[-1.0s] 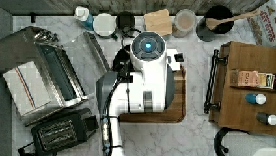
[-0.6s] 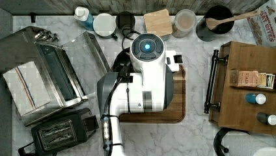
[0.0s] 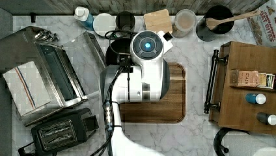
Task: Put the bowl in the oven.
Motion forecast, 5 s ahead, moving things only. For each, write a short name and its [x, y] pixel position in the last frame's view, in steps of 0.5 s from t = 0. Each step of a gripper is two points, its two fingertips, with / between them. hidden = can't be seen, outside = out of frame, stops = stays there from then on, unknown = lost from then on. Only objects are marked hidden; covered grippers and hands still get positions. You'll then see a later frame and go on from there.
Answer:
black bowl: [123, 55] [111, 66] [98, 66] [81, 62] [69, 59] hidden hidden hidden hidden hidden hidden
gripper: [144, 61]/[140, 61] [131, 62]/[127, 63] [119, 63]/[116, 64] [101, 54]/[98, 56] [87, 54]/[84, 56] [83, 61]/[80, 63] [76, 66]/[73, 68] [61, 74]/[57, 75] [71, 66]/[56, 72] [75, 56]/[56, 59] [84, 54]/[64, 58]

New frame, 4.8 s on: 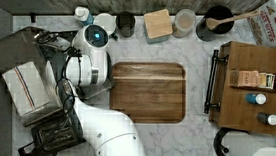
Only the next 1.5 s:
gripper: [81, 55]/[61, 58] [84, 54]/[64, 57] [85, 55]/[65, 58] [87, 54]/[67, 57]

